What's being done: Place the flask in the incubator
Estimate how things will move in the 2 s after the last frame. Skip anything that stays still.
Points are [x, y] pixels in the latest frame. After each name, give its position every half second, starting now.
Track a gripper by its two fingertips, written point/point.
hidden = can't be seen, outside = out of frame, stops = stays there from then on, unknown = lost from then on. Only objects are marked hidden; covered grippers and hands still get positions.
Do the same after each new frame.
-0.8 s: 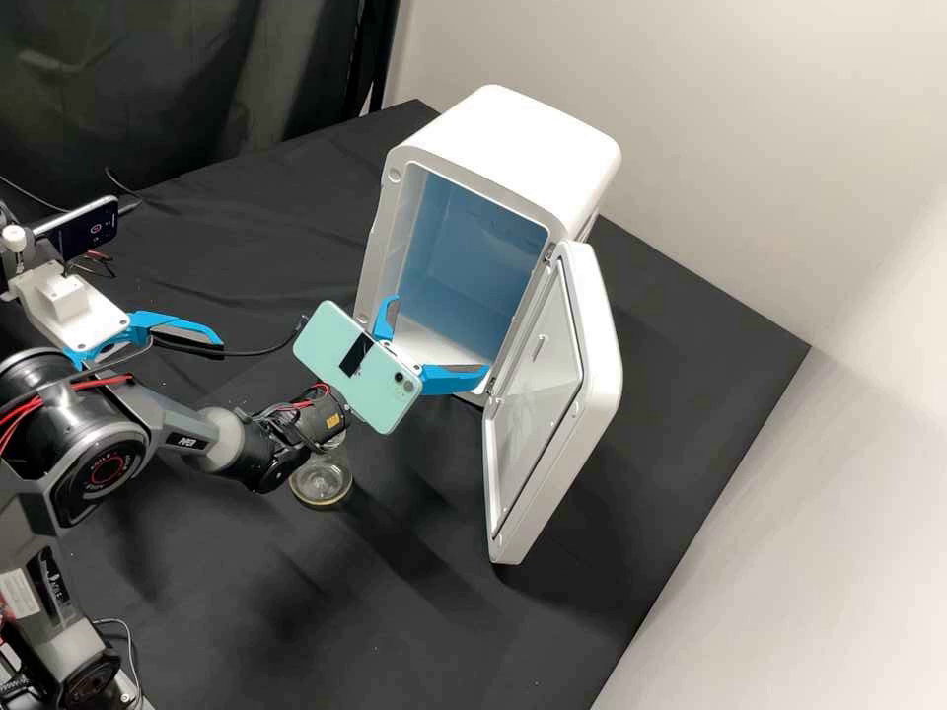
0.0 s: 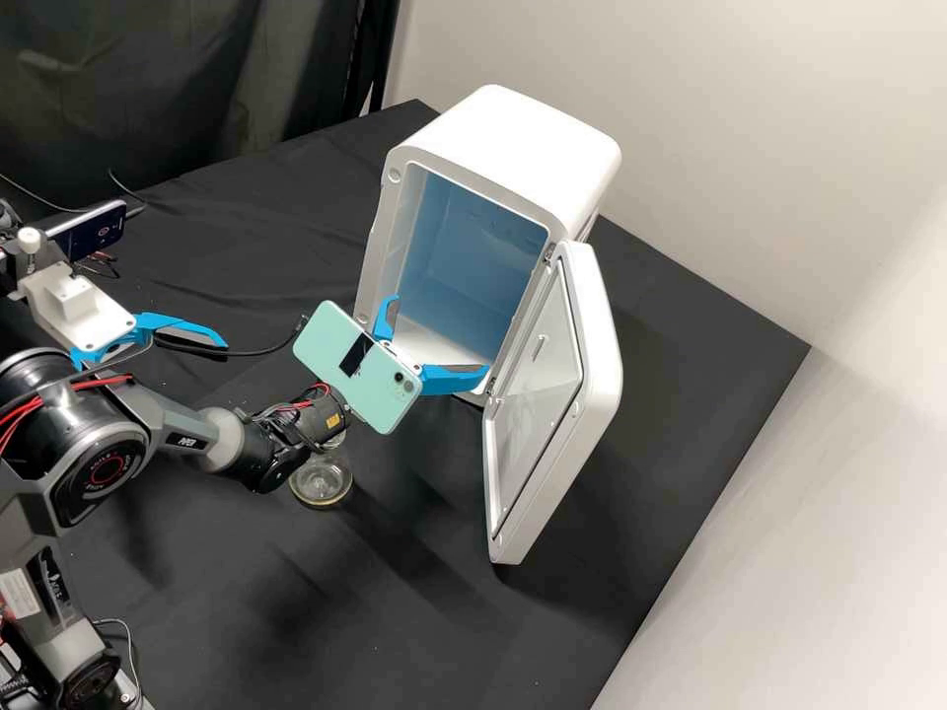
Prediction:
robot's left gripper: [97, 417]/[215, 345] [118, 417]/[225, 347] [148, 433]/[241, 364] [193, 412]/[265, 342] [197, 407]/[266, 338]

